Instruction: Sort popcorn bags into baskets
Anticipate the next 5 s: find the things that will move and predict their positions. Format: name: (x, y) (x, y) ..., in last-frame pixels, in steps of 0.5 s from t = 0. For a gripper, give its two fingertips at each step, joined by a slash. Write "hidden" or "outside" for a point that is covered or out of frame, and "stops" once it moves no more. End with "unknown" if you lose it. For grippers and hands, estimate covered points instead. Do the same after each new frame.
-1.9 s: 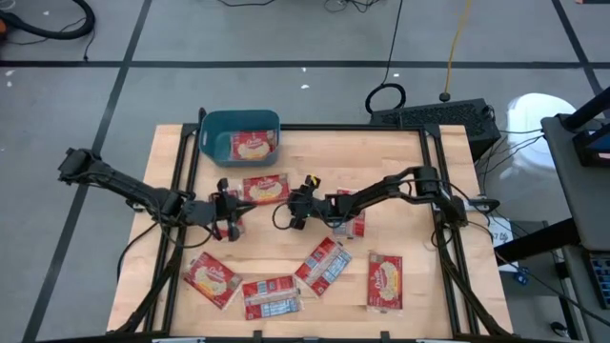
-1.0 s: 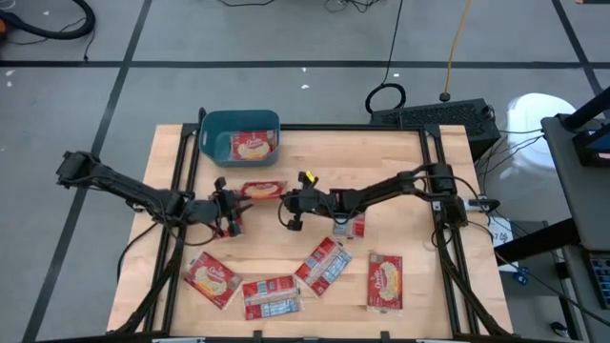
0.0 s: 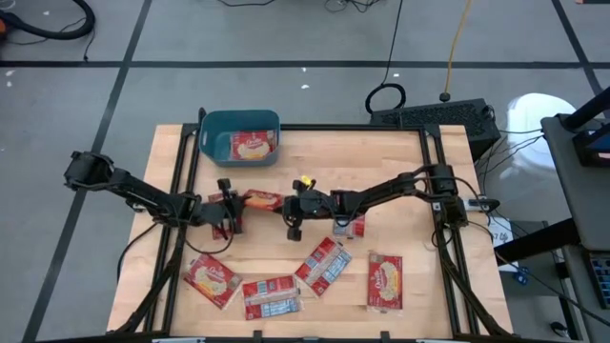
red popcorn bag: (263, 200) (265, 177) (267, 153) (273, 153) (277, 154) (276, 147) (276, 141) (276, 121) (276, 80) (271, 79) (245, 107)
robot's left gripper: (253, 198)/(253, 199) (263, 184)/(263, 184) (257, 149)/(257, 150) (262, 151)/(263, 151) (266, 154)/(266, 155) (265, 152)/(265, 153) (264, 150)/(266, 155) (245, 132)/(258, 143) (263, 148)/(270, 155) (262, 164)/(264, 170) (259, 177)/(260, 183)
robot's right gripper: (273, 211)/(273, 211) (289, 188)/(294, 180) (307, 156)/(314, 148) (303, 117)/(308, 111) (285, 151)/(283, 146) (285, 156)/(284, 154) (284, 147)/(284, 147) (288, 117)/(288, 117) (291, 81)/(291, 80) (286, 80)/(286, 79) (258, 106)/(258, 105)

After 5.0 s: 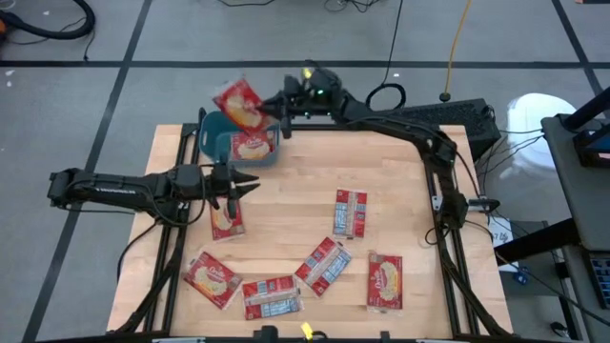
red popcorn bag: (245, 107) (249, 130) (250, 136) (252, 137) (254, 136) (254, 134) (253, 135) (252, 140) (250, 143) (246, 144) (245, 145)
robot's left gripper: (259, 177)/(260, 183) (240, 141)/(242, 146) (238, 122)/(250, 137) (249, 118)/(256, 133) (251, 128)/(253, 141) (249, 129)/(250, 132) (243, 127)/(244, 131) (246, 136)/(247, 139) (247, 136)/(249, 140) (241, 138)/(244, 142) (244, 148)/(244, 148)
robot's right gripper: (258, 106)/(258, 105) (261, 128)/(261, 127) (263, 134)/(263, 133) (264, 134)/(263, 134) (263, 135)/(263, 134) (266, 131)/(266, 124) (300, 149)/(299, 137) (322, 165)/(324, 153) (324, 172)/(326, 161) stops

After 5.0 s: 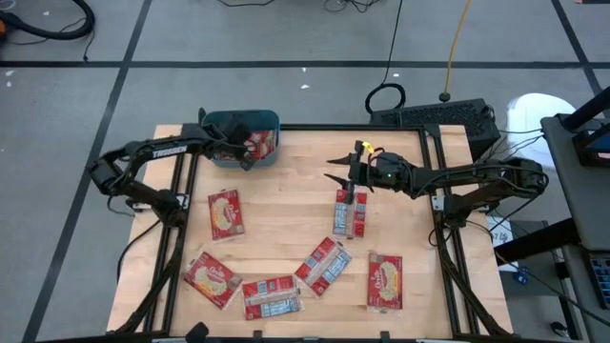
red popcorn bag: (350, 213) (350, 213) (350, 213) (350, 213) (350, 213) (350, 213) (350, 213) (350, 213) (349, 213) (345, 213) (332, 214)
robot's left gripper: (244, 148)/(244, 148) (263, 144)/(263, 145) (261, 135)/(262, 136) (277, 165)/(277, 166) (287, 213)/(287, 214) (282, 236)/(282, 237) (281, 250)/(281, 251) (284, 248)/(284, 249) (285, 247)/(285, 248) (286, 245)/(286, 247) (292, 246)/(292, 249)
robot's right gripper: (324, 172)/(327, 161) (324, 173)/(327, 162) (325, 175)/(327, 164) (326, 182)/(329, 172) (333, 214)/(336, 204) (336, 238)/(340, 227) (341, 249)/(343, 238) (347, 243)/(350, 233) (345, 238)/(348, 229) (343, 234)/(343, 233) (329, 229)/(329, 229)

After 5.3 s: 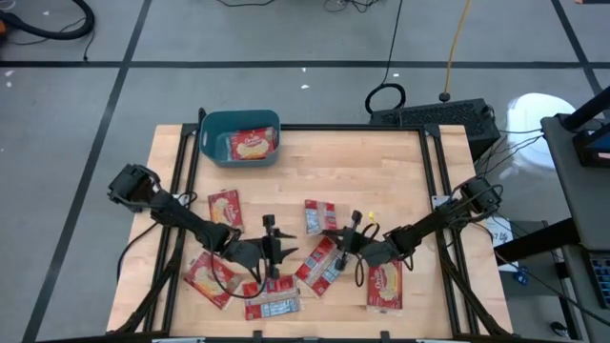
red popcorn bag: (320, 218) (317, 220) (310, 228) (308, 230) (310, 227) (310, 226) (306, 233) (304, 235) (303, 241) (297, 244) (292, 246)
robot's left gripper: (298, 237)/(299, 248) (295, 233)/(296, 248) (294, 233)/(296, 248) (295, 233)/(297, 249) (295, 224)/(299, 245) (298, 222)/(302, 240) (301, 219)/(304, 238) (308, 233)/(307, 237) (304, 240)/(304, 243) (288, 237)/(288, 240) (287, 245)/(287, 248)
robot's right gripper: (322, 230)/(322, 230) (321, 231)/(321, 231) (318, 233)/(318, 233) (318, 233)/(318, 233) (318, 232)/(318, 232) (318, 233)/(318, 233) (317, 238)/(317, 238) (316, 238)/(316, 238) (324, 236)/(329, 226) (321, 246)/(325, 231) (314, 255)/(315, 239)

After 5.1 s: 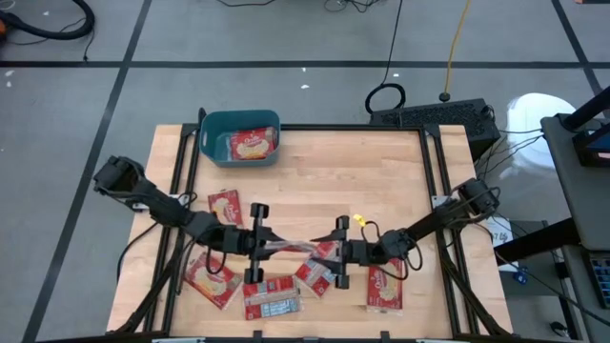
red popcorn bag: (291, 247) (295, 252) (295, 252) (290, 244) (287, 240) (291, 239) stops
robot's left gripper: (289, 246)/(289, 248) (291, 248)/(291, 251) (294, 251)/(294, 256) (276, 234)/(279, 249) (260, 230)/(264, 251) (283, 227)/(282, 246) (295, 227)/(295, 244) (297, 234)/(297, 237) (293, 236)/(293, 238) (285, 231)/(285, 233) (289, 230)/(288, 233)
robot's right gripper: (311, 256)/(312, 240) (307, 260)/(307, 243) (305, 247)/(305, 245) (303, 246)/(304, 242) (303, 240)/(304, 238) (305, 239)/(306, 237) (306, 238)/(306, 236) (306, 237)/(306, 236) (308, 238)/(311, 228) (316, 241)/(320, 227) (309, 246)/(312, 230)

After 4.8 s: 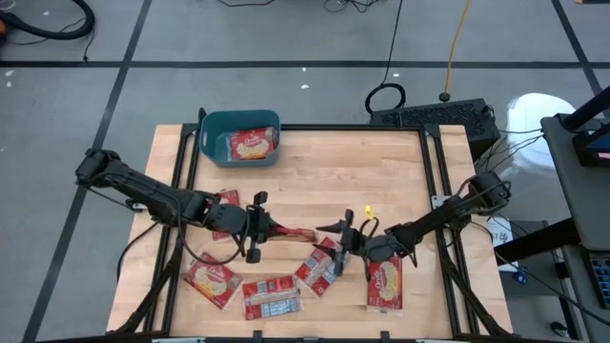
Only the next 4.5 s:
red popcorn bag: (289, 234) (294, 234) (294, 234) (295, 233) (295, 225) (296, 218) (297, 211) (297, 206) (297, 201) (297, 197)
robot's left gripper: (288, 230)/(287, 233) (291, 231)/(290, 234) (290, 233)/(289, 239) (293, 227)/(292, 234) (294, 221)/(293, 229) (291, 212)/(290, 220) (291, 202)/(290, 210) (290, 195)/(290, 203) (290, 193)/(290, 199) (292, 190)/(292, 198)
robot's right gripper: (312, 243)/(316, 228) (307, 240)/(309, 231) (308, 236)/(308, 235) (308, 234)/(308, 234) (308, 231)/(308, 231) (309, 226)/(309, 226) (308, 212)/(308, 212) (306, 204)/(306, 204) stops

